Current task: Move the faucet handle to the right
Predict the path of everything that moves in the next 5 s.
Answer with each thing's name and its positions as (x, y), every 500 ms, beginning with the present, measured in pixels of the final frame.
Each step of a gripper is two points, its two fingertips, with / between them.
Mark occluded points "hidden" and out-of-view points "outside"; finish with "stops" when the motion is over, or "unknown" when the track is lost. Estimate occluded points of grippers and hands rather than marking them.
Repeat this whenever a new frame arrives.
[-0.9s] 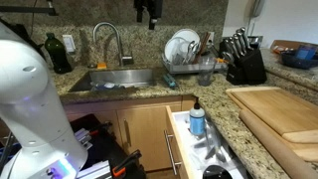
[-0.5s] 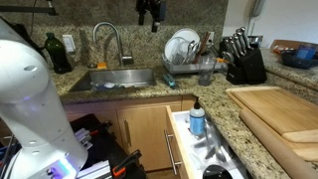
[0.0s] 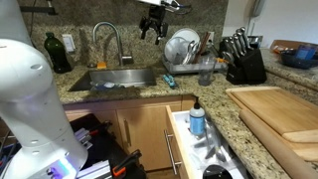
gripper: (157, 45)/(144, 40) (156, 47)/(143, 43) (146, 59)/(133, 55) (145, 60)/(132, 57) (145, 62)/(133, 63) (145, 61)/(133, 62) (145, 57)/(135, 58) (144, 56)/(133, 58) (142, 49)/(132, 51) stops

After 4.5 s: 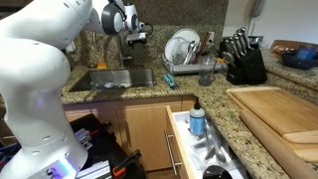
gripper: (144, 47)/(134, 49) (142, 48)/(132, 49) (141, 48)/(131, 49) (138, 55)/(128, 56) (139, 51)/(130, 52) (139, 49)/(130, 51) (139, 47)/(130, 49) (139, 52)/(129, 52) (138, 51)/(129, 52) (138, 51)/(129, 52) (141, 52)/(132, 53)

